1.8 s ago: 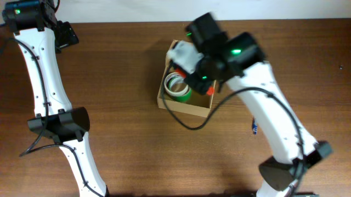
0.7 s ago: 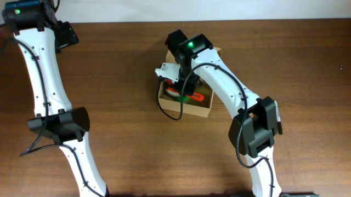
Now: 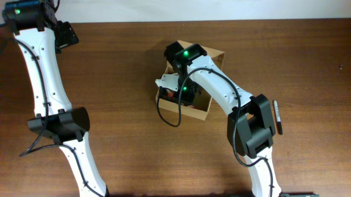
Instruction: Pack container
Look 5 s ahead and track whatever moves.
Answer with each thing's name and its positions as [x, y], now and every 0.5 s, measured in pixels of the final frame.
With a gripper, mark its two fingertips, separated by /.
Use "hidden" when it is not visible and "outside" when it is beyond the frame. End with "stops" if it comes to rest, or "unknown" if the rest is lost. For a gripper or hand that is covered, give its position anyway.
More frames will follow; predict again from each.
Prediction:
blue pen: hidden hidden [256, 116] [256, 116] [257, 116] [258, 116] [254, 81] [229, 56] [183, 86] [181, 95] [181, 101]
robot's right gripper: [182, 106]/[185, 98] [182, 105]/[186, 95] [243, 60]/[264, 46] [262, 104]/[281, 106] [250, 113]/[264, 117] [258, 117]/[258, 117] [259, 101]/[259, 101] [223, 57]/[224, 57] [182, 87]/[182, 87] [181, 97]/[181, 97] [182, 102]/[182, 101]

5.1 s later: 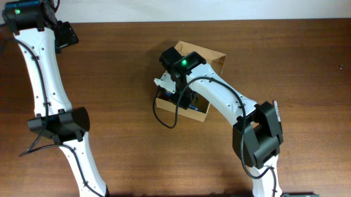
black and white marker: [278, 117] [278, 117] [278, 117] [278, 117] [278, 117] [278, 118] [278, 107] [240, 72] [198, 68] [183, 92] [179, 101]
robot's right gripper: [182, 102]/[182, 102] [181, 106]/[185, 98] [221, 71]/[232, 63] [278, 97]/[293, 98] [267, 111]/[281, 112] [274, 117]/[279, 117] [276, 111]/[276, 111] [265, 45]/[265, 45] [191, 70]/[191, 70] [182, 92]/[182, 92] [179, 102]/[179, 102]

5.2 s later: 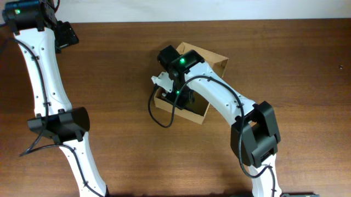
cardboard box with hinged lid: [191, 83] [191, 87] [191, 88] [191, 88] [190, 88] [185, 85] [183, 84] [183, 84] [182, 83] [180, 78] [178, 79]
black and white marker: [177, 103] [178, 107] stops
white tape roll: hidden hidden hidden hidden [175, 88] [172, 90] [170, 91] [170, 91] [170, 91] [168, 91] [166, 92]
green tape roll: hidden [180, 95] [180, 95] [180, 95] [179, 95] [177, 95] [174, 95] [174, 95] [174, 95] [172, 94] [171, 95]
robot's left gripper: [38, 55]/[68, 43] [38, 55]/[68, 43] [38, 55]/[68, 43] [51, 53]/[79, 40] [104, 53]/[106, 53] [110, 61]/[112, 60] [117, 62]/[120, 61] [148, 68]/[148, 68] [161, 59]/[161, 59] [166, 53]/[166, 53] [165, 47]/[165, 47]
robot's right gripper: [177, 104]/[177, 104] [175, 110]/[180, 103] [173, 69]/[181, 60] [267, 42]/[280, 42] [244, 78]/[244, 78] [218, 73]/[218, 73] [212, 67]/[212, 67] [214, 72]/[214, 72] [207, 74]/[207, 74] [199, 62]/[199, 62] [200, 59]/[200, 59]

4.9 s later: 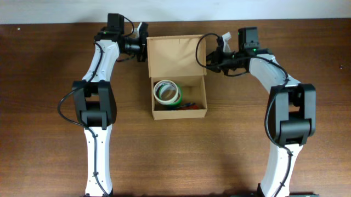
cardboard box with hinged lid: [178, 78] [178, 86] [178, 94] [178, 98] stops
robot's left gripper: [166, 47]/[166, 47] [166, 50]/[166, 50] [146, 68]/[146, 68] [154, 75]/[154, 75] [134, 84]/[134, 84] [147, 94]/[147, 94] [152, 98]/[152, 98] [153, 102]/[153, 102] [134, 57]/[134, 57] [57, 12]/[65, 11] outside/[33, 7]
robot's right gripper: [199, 62]/[199, 62] [200, 52]/[200, 52] [201, 67]/[201, 67] [208, 83]/[208, 83] [201, 88]/[201, 88] [199, 88]/[199, 88] [199, 109]/[199, 109] [198, 109]/[198, 109] [225, 66]/[225, 66] [302, 5]/[308, 5] [326, 26]/outside

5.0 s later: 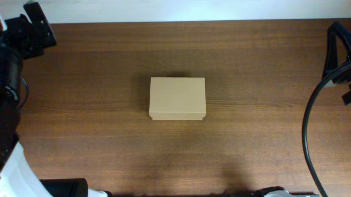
robot's left gripper: outside/[33, 7] outside/[48, 42] outside/[48, 42] outside/[47, 42] outside/[47, 42] outside/[47, 42] outside/[47, 42] outside/[47, 42] outside/[49, 60] [5, 98]/[52, 82] [53, 125]/[86, 113]
robot's right gripper: [326, 26]/outside [306, 44]/outside [297, 46]/[349, 43] [306, 79]/outside [267, 129]/[300, 134] [256, 130]/[286, 133] [254, 132]/[282, 135] stops

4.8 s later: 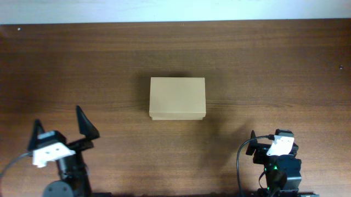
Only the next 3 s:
robot's left gripper: [40, 120]/[77, 106] [61, 123]/[94, 113] [72, 127]/[102, 119] stops

